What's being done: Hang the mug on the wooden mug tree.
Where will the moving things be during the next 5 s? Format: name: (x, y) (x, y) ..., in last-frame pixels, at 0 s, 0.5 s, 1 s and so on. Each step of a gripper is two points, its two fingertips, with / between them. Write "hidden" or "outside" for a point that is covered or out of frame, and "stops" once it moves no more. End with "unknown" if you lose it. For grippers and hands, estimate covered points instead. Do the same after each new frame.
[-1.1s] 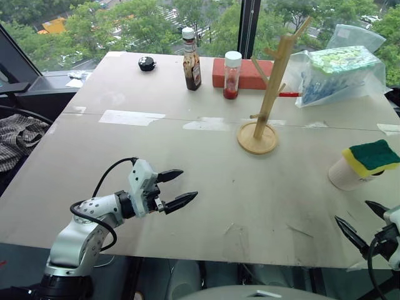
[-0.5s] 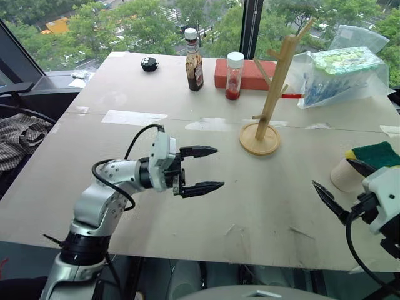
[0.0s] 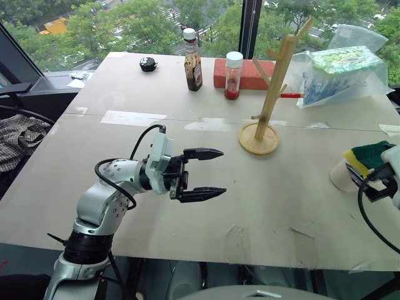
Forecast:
green and yellow sponge: (373, 158) (379, 138) (385, 139) (389, 157) (386, 163) stops
pale pink mug: (358, 170) (358, 170) (360, 174) (363, 180) (359, 185) (359, 185) (359, 185) (359, 185) (360, 185) (364, 184) (364, 179)
left gripper: (224, 154)/(227, 190) (220, 153)/(225, 190) (220, 149)/(226, 186) (223, 145)/(229, 181) (228, 142)/(234, 179) (229, 142)/(235, 179) (228, 145)/(234, 181) (227, 144)/(233, 180) (227, 142)/(232, 178) (225, 142)/(228, 179) (223, 143)/(227, 177)
right gripper: (346, 163)/(377, 144) (361, 145)/(378, 132) (372, 142)/(387, 131) (379, 157)/(394, 146) outside (374, 162)/(399, 155) (347, 169)/(368, 161) (289, 174)/(320, 168) (292, 174)/(324, 173) (308, 173)/(338, 174) (335, 171)/(345, 173)

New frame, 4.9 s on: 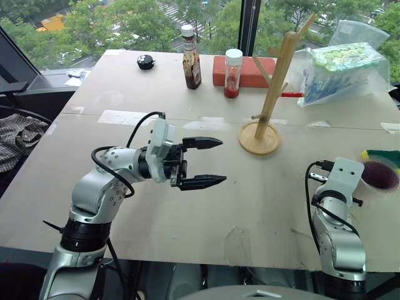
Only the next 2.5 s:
pale pink mug: (368, 182) (346, 166) (324, 113) (324, 107) (312, 111) (300, 115)
wooden mug tree: (271, 96) (271, 96) (271, 96) (274, 96) (277, 97) (281, 97)
left gripper: (223, 142)/(227, 178) (221, 143)/(226, 177) (204, 144)/(212, 176) (200, 140)/(210, 170) (192, 137)/(205, 165) (184, 134)/(201, 159)
right gripper: (338, 173)/(348, 174) (324, 164)/(333, 165) (293, 122)/(304, 120) (302, 121)/(314, 115) (304, 128)/(316, 117) (306, 134)/(319, 119)

